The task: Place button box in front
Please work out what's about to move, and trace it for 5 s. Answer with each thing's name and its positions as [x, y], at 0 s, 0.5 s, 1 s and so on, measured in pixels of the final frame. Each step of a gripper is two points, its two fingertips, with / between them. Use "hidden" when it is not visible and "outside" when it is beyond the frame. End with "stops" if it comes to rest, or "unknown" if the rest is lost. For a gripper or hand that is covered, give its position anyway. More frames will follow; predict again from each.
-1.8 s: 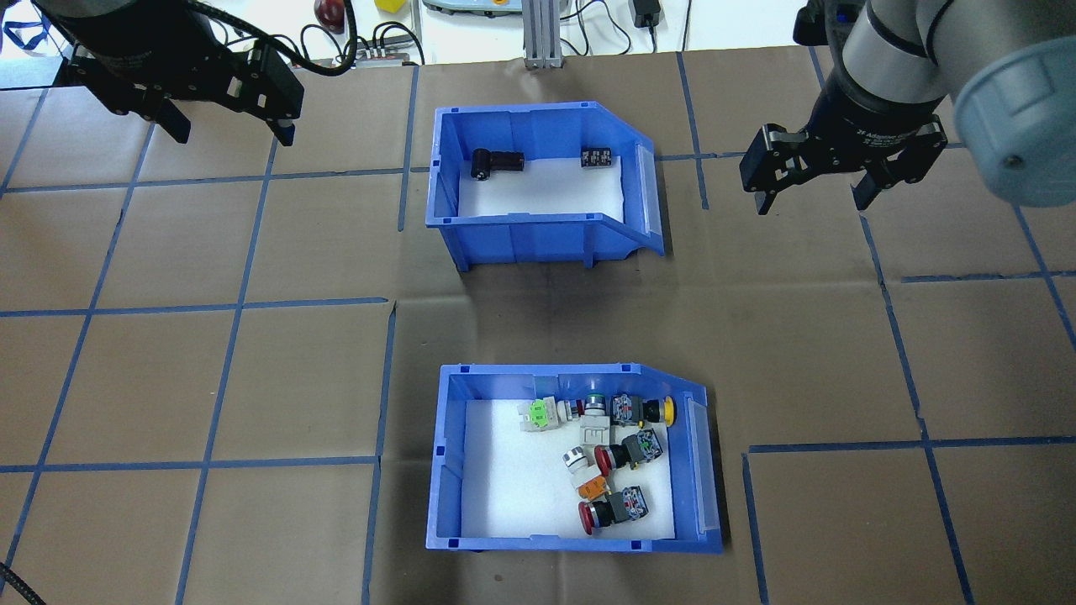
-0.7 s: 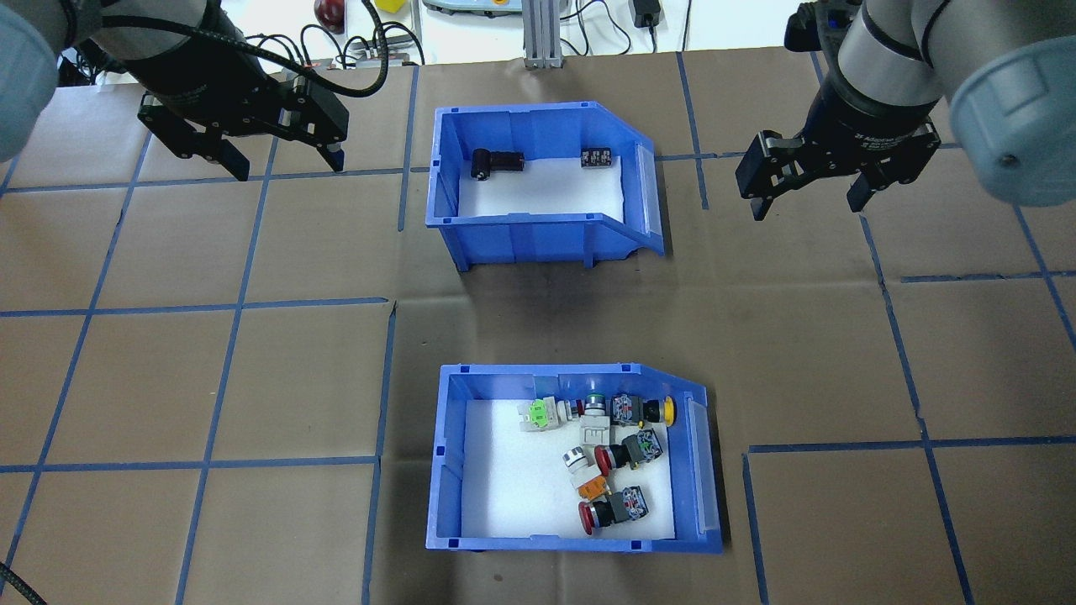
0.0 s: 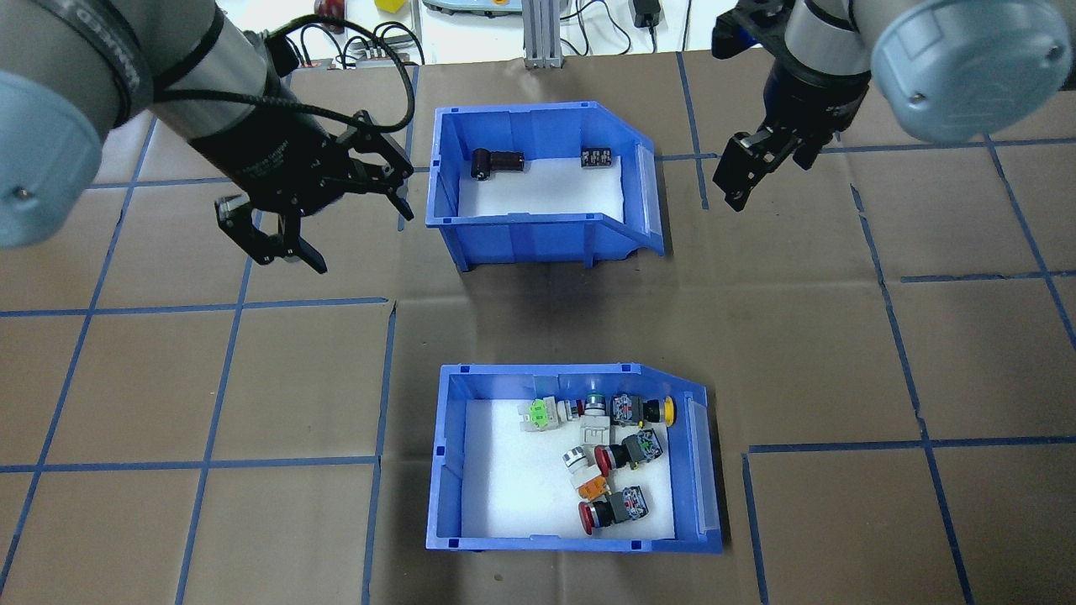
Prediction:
blue bin with push buttons: [573, 457] [573, 457] [573, 457] [573, 457] [573, 457] [573, 457] [573, 438] [528, 374] [470, 282] [463, 202] [505, 158]
blue bin with black capacitors: [545, 183] [545, 183] [545, 183] [545, 183] [545, 183] [545, 180] [562, 140] [643, 91] [762, 81] [849, 133] [874, 212]
robot's left gripper: [329, 271]/[408, 222] [428, 415]/[481, 339] [506, 526]/[529, 438] [537, 583]/[542, 495] [536, 598]/[539, 511] [549, 546]/[549, 539] [561, 523]/[561, 523] [514, 456]/[514, 456] [448, 361]/[448, 361] [437, 251]/[437, 251] [496, 211]/[496, 211]
robot's right gripper: [732, 203]/[794, 165] [624, 189]/[656, 136] [535, 188]/[547, 132] [513, 223]/[514, 171] [521, 251]/[522, 223] [521, 234]/[521, 229] [527, 195]/[527, 190] [607, 141]/[608, 137] [744, 122]/[744, 118] [851, 189]/[850, 185] [871, 278]/[870, 274]

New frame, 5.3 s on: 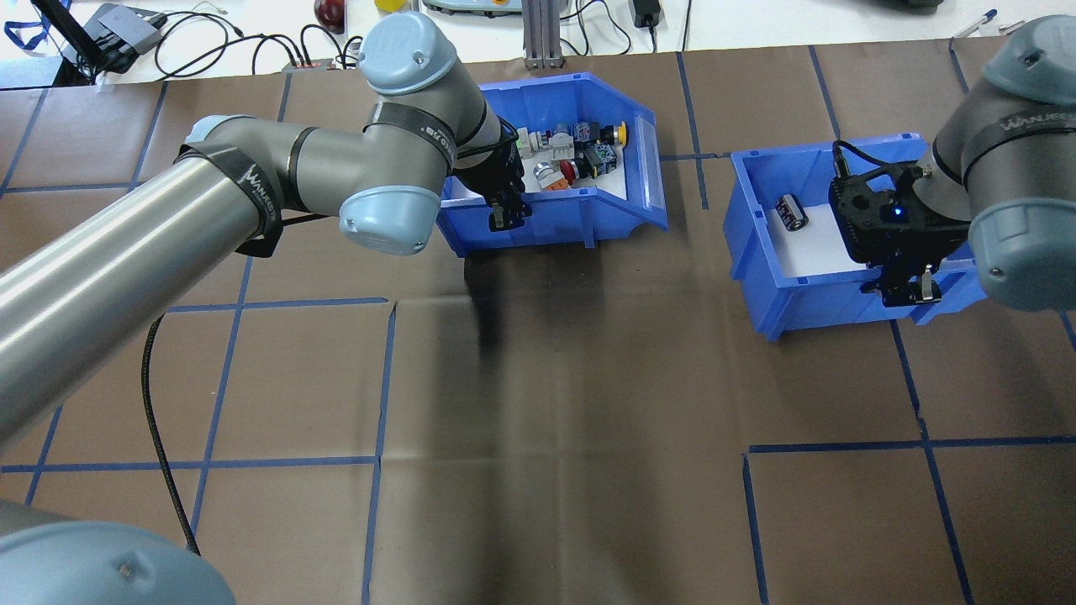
blue bin with push buttons: [543, 165] [539, 181] stops
blue bin with black capacitors: [861, 235] [862, 237] [864, 255] [859, 310] [816, 348] [754, 367] [661, 378] [633, 386] [617, 394] stops
robot's left gripper: [526, 214]/[526, 211] [523, 240]/[524, 183] [503, 247]/[507, 191] [437, 207]/[470, 150] [302, 151]/[380, 118] [266, 128]/[354, 118] [264, 120]/[352, 112] [255, 110]/[344, 102] [244, 107]/[334, 97] [239, 94]/[329, 84] [242, 104]/[332, 95]
robot's right gripper: [869, 293]/[867, 289] [871, 295]/[869, 291] [869, 320]/[867, 315] [855, 386]/[854, 380] [798, 424]/[797, 418] [728, 446]/[728, 439] [635, 459]/[635, 453] [596, 470]/[596, 464] [595, 506]/[592, 428] [599, 479]/[599, 397] [640, 392]/[667, 318]

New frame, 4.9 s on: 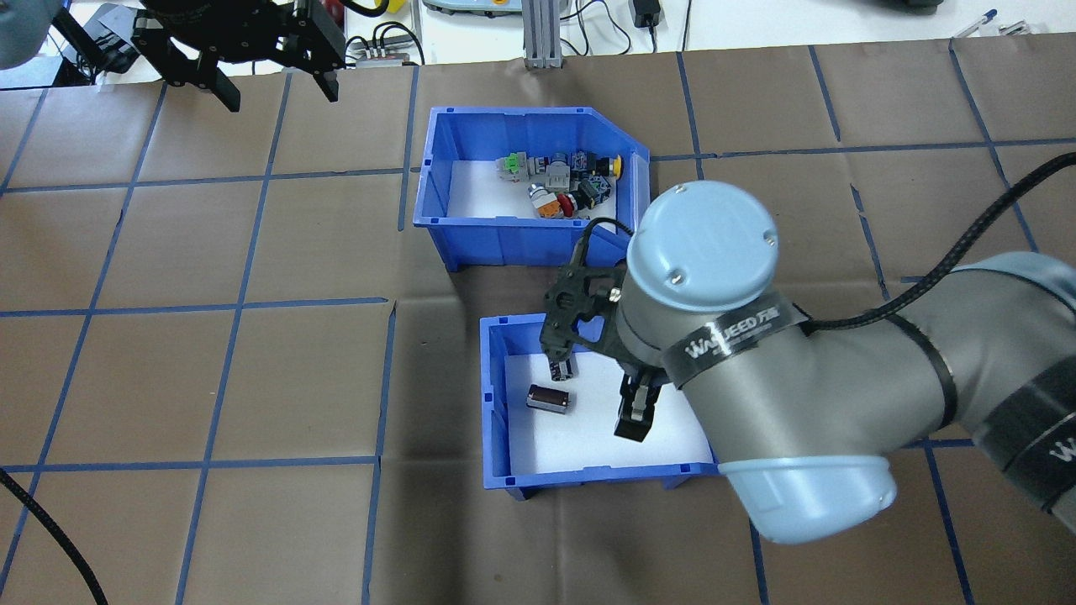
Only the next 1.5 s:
robot's right gripper: [630, 414]/[649, 337] [696, 302]/[749, 247] [737, 230]/[814, 204] [741, 187]/[827, 184]

